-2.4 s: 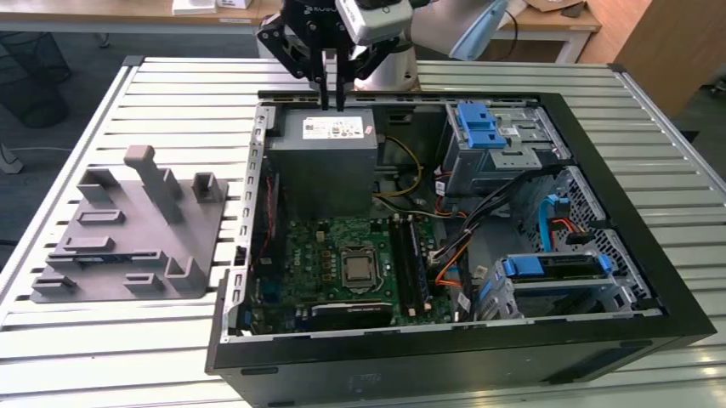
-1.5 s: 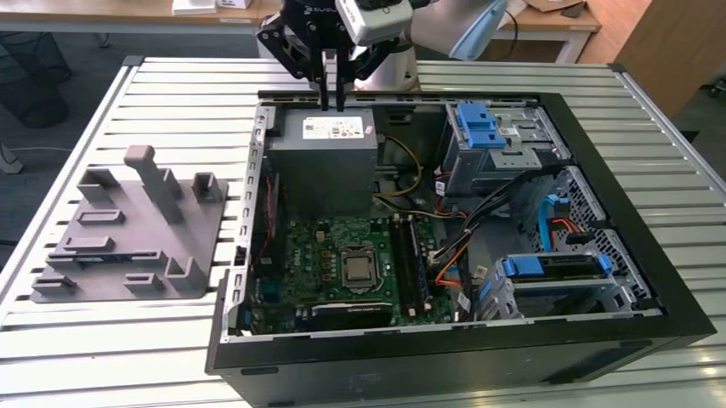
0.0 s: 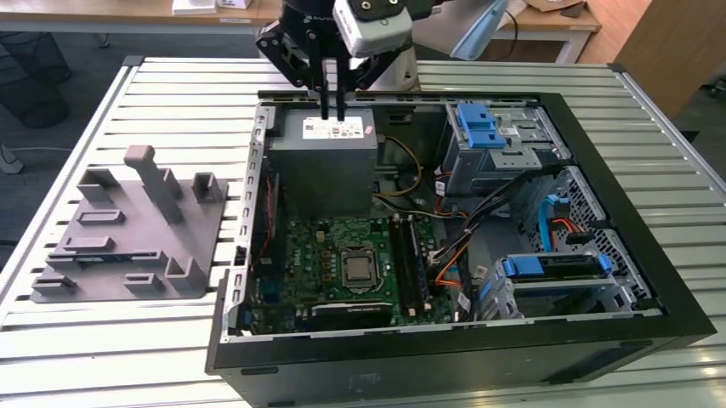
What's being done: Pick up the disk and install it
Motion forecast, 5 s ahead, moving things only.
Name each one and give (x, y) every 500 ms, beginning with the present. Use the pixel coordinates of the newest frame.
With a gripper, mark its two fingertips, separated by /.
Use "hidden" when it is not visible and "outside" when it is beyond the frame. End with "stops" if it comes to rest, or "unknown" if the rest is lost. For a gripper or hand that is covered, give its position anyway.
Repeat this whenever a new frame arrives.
black two-finger gripper: (324, 119)/(341, 120) (330, 120)/(347, 121) (336, 122)/(353, 123) (342, 123)/(358, 124) (348, 124)/(364, 126) (349, 125)/(365, 126) (349, 125)/(365, 126) (360, 125)/(376, 126) (371, 125)/(387, 126) (382, 125)/(398, 126) (390, 125)/(406, 126)

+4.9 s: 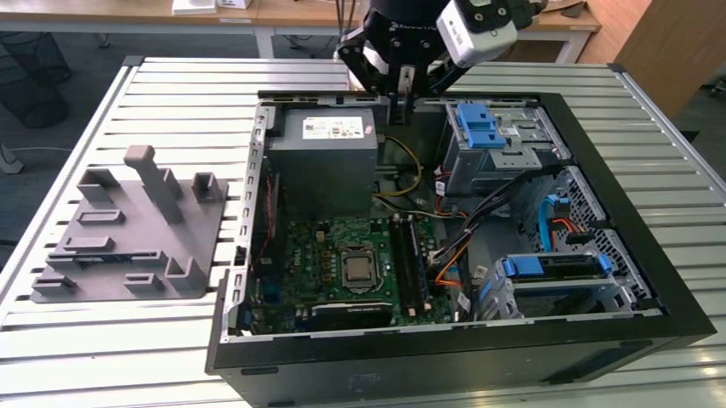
black two-finger gripper: (390, 125)/(406, 126) (391, 125)/(407, 126) (391, 125)/(407, 126) (392, 126)/(407, 126) (392, 127)/(408, 127) (393, 130)/(409, 130) (393, 134)/(410, 134) (394, 137)/(411, 137) (395, 141)/(412, 141) (399, 148)/(416, 148) (405, 155)/(422, 155)

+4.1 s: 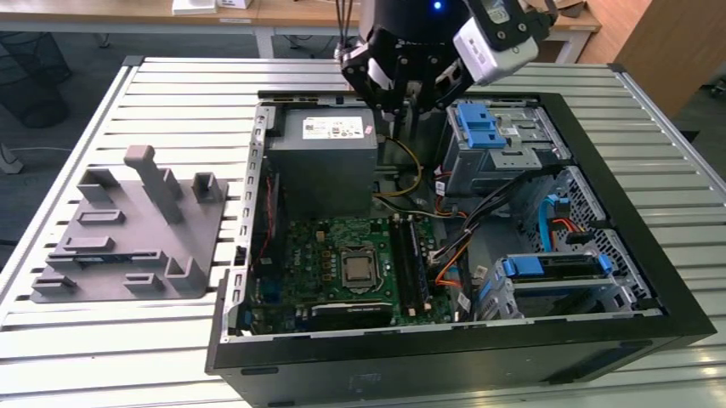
black two-finger gripper: (395, 142)/(412, 142) (400, 149)/(417, 149) (406, 157)/(423, 157) (412, 164)/(429, 164) (418, 167)/(435, 166) (424, 168)/(441, 168) (430, 170)/(447, 169) (432, 173)/(449, 171) (433, 176)/(450, 174) (435, 179)/(451, 177) (436, 182)/(451, 179)

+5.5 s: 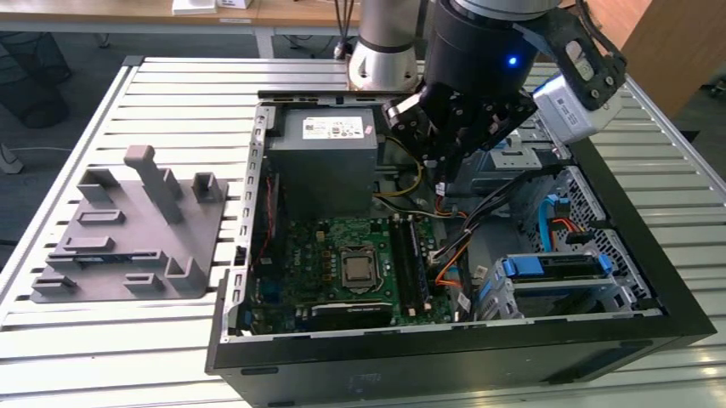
black two-finger gripper: (436, 185)/(451, 181) (441, 186)/(456, 182) (446, 187)/(461, 182) (450, 187)/(465, 182) (452, 186)/(467, 181) (454, 185)/(468, 180) (456, 185)/(470, 178) (458, 184)/(472, 177) (473, 185)/(485, 178) (491, 187)/(502, 180) (510, 189)/(518, 181)

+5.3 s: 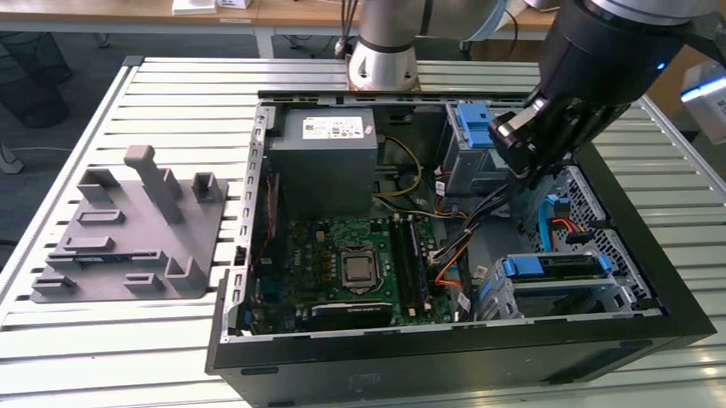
black two-finger gripper: (522, 190)/(529, 181) (545, 192)/(550, 182) (556, 193)/(560, 182) (560, 193)/(563, 182) (566, 193)/(567, 182) (571, 193)/(570, 183) (574, 194)/(571, 184) (575, 196)/(571, 186) (577, 198)/(571, 189) stops

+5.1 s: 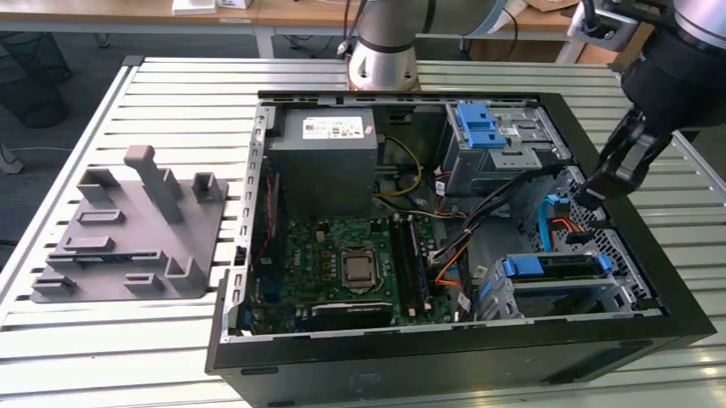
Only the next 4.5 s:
black two-finger gripper: (579, 204)/(572, 195) (583, 210)/(574, 201) (583, 213)/(574, 205) (584, 215)/(574, 207) (585, 218)/(574, 210) (585, 221)/(573, 213) (584, 224)/(571, 216) stops

